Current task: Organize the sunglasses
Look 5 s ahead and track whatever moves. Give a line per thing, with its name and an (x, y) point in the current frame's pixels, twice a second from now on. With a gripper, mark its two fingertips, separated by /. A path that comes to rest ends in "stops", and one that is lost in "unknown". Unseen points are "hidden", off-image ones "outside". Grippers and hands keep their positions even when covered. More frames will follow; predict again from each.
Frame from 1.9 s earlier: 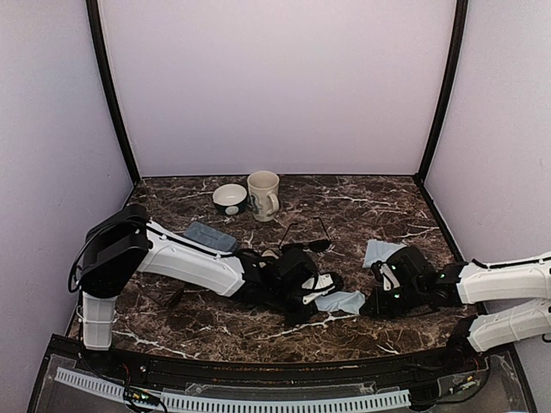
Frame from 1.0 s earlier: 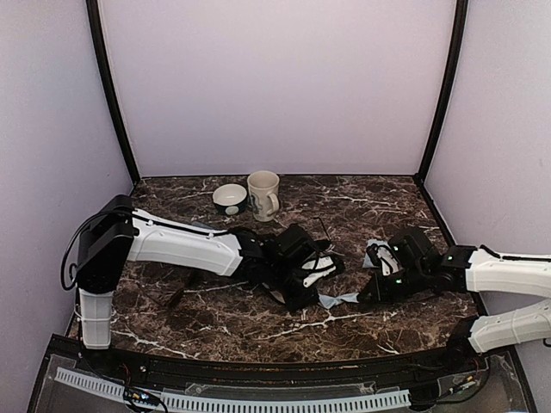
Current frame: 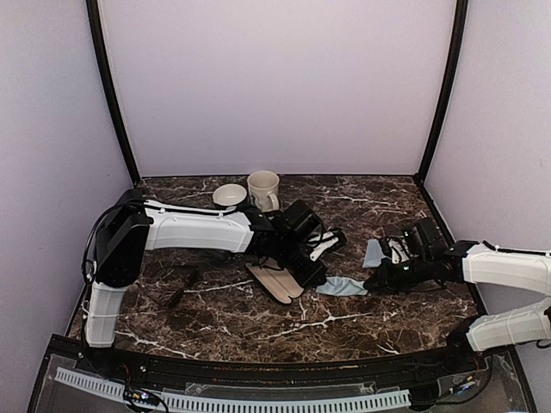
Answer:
robot's right gripper: (365, 285)/(367, 286) (361, 281)/(369, 284) (365, 272)/(376, 274) (357, 288)/(371, 285) (356, 297)/(370, 292) (355, 292)/(364, 288) (356, 289)/(359, 288) (356, 283)/(357, 283) (356, 290)/(368, 288) (354, 285)/(365, 283) (352, 284)/(358, 283)

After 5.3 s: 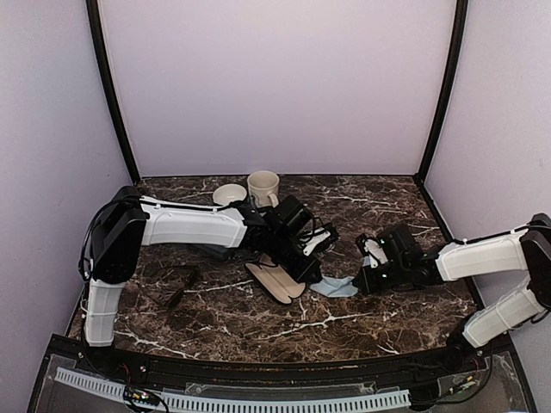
light blue cleaning cloth: (334, 286) (334, 283) (331, 279) (327, 279) (329, 285) (328, 306) (322, 336) (317, 333) (315, 327) (313, 321) (312, 321)
robot's left gripper: (319, 280)/(320, 281) (319, 279)/(320, 280) (314, 265)/(315, 265) (309, 258)/(310, 259) (308, 275)/(309, 275) (306, 299)/(307, 300) (291, 337)/(292, 338) (286, 331)/(287, 331) (279, 320)/(285, 323) (273, 325)/(288, 337) (287, 335)/(297, 347)
robot's right gripper: (353, 282)/(355, 282) (357, 274)/(358, 274) (360, 285)/(360, 285) (351, 288)/(352, 288) (358, 286)/(358, 286) (360, 298)/(361, 298) (352, 328)/(352, 328) (344, 320)/(344, 320) (337, 302)/(344, 302) (343, 315)/(351, 314) (333, 326)/(340, 324)

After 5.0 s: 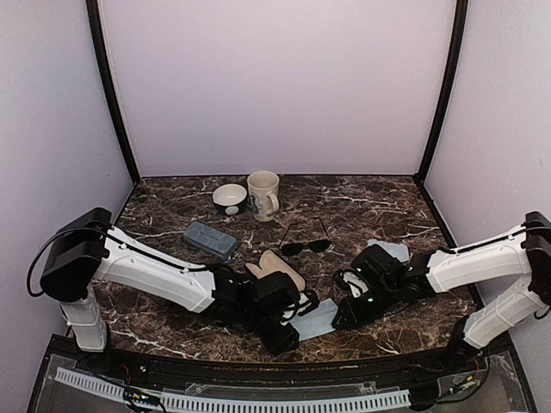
light blue cleaning cloth: (312, 321) (312, 321) (316, 320) (327, 323) (334, 331) (334, 325) (333, 319) (332, 317) (332, 320) stops
robot's left gripper: (287, 335)/(297, 347) (291, 338)/(295, 343) (294, 338)/(295, 339) (308, 323)/(308, 324) (315, 341)/(315, 342) (305, 332)/(306, 333) (306, 316)/(307, 317) (306, 310)/(307, 311) (306, 315)/(307, 315) (307, 325)/(308, 326) (308, 333)/(308, 334)
robot's right gripper: (333, 326)/(340, 324) (333, 325)/(336, 324) (337, 315)/(338, 315) (350, 305)/(351, 305) (356, 319)/(356, 319) (365, 317)/(366, 317) (363, 299)/(364, 299) (359, 294)/(360, 294) (359, 307)/(360, 307) (359, 312)/(360, 312) (360, 320)/(360, 320)

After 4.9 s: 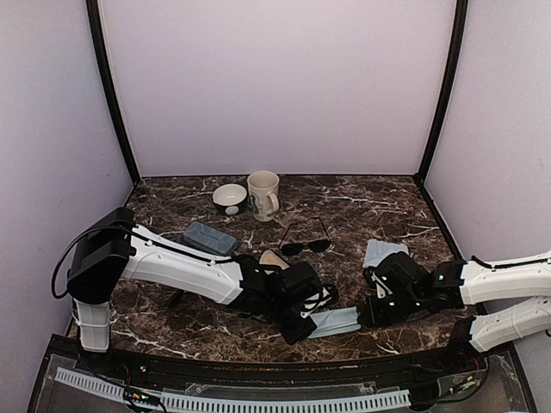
robot's left gripper: (307, 333)/(308, 334) (305, 334)/(307, 336) (305, 333)/(307, 336) (304, 328)/(309, 334) (303, 323)/(315, 335) (302, 320)/(315, 332) (300, 320)/(313, 333) (296, 321)/(308, 335) (297, 321)/(310, 335) (301, 320)/(315, 335) (300, 317)/(314, 332)
robot's right gripper: (360, 319)/(360, 319) (361, 320)/(362, 320) (360, 324)/(361, 324) (358, 326)/(362, 326) (361, 315)/(372, 314) (348, 314)/(359, 313) (348, 322)/(358, 321) stops

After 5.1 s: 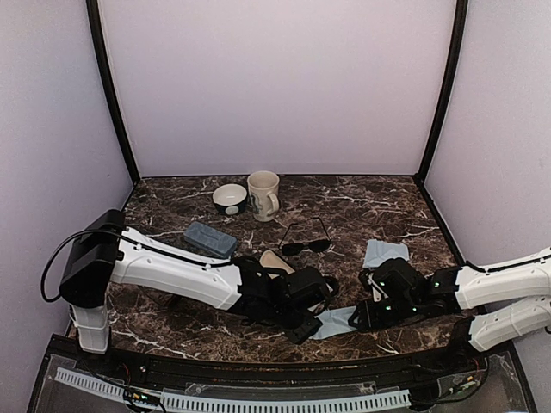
robot's left gripper: (301, 317)/(315, 332) (308, 320)/(321, 335) (305, 320)/(318, 335) (300, 321)/(314, 337) (298, 322)/(313, 340) (299, 305)/(312, 317) (299, 312)/(309, 320) (296, 313)/(306, 322) (297, 315)/(304, 321) (300, 318)/(304, 322) (302, 321)/(303, 321)
robot's right gripper: (350, 322)/(359, 322) (350, 322)/(359, 322) (350, 322)/(360, 321) (351, 322)/(360, 321) (351, 310)/(361, 309) (352, 306)/(362, 305) (348, 306)/(357, 305) (346, 307)/(355, 306) (345, 308)/(353, 307) (345, 308)/(351, 307) (348, 309)/(349, 309)

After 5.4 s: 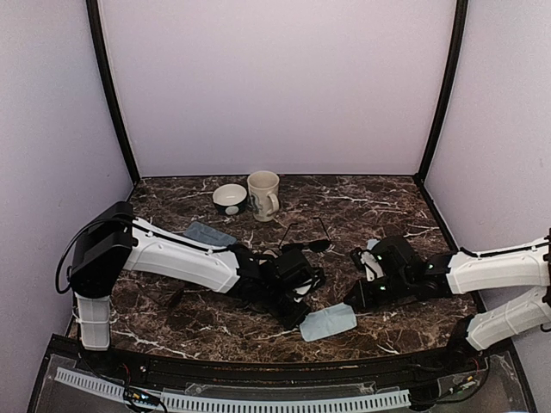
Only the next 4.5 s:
light blue cleaning cloth: (328, 322) (307, 305) (291, 293) (285, 288) (279, 283) (278, 281) (280, 279) (279, 283) (276, 289) (274, 293)
robot's left gripper: (301, 320)/(302, 320) (288, 292)/(289, 293) (263, 282)/(264, 283) (251, 272)/(252, 273) (261, 266)/(261, 267) (260, 268)/(261, 269) (261, 269)/(261, 270) (263, 257)/(263, 258) (251, 267)/(252, 268) (248, 280)/(249, 281)
robot's right gripper: (345, 300)/(346, 300) (329, 286)/(330, 286) (303, 285)/(304, 286) (292, 278)/(292, 278) (296, 281)/(297, 282) (297, 273)/(298, 273) (298, 267)/(298, 267) (298, 254)/(299, 254) (298, 276)/(299, 276) (297, 279)/(298, 279)

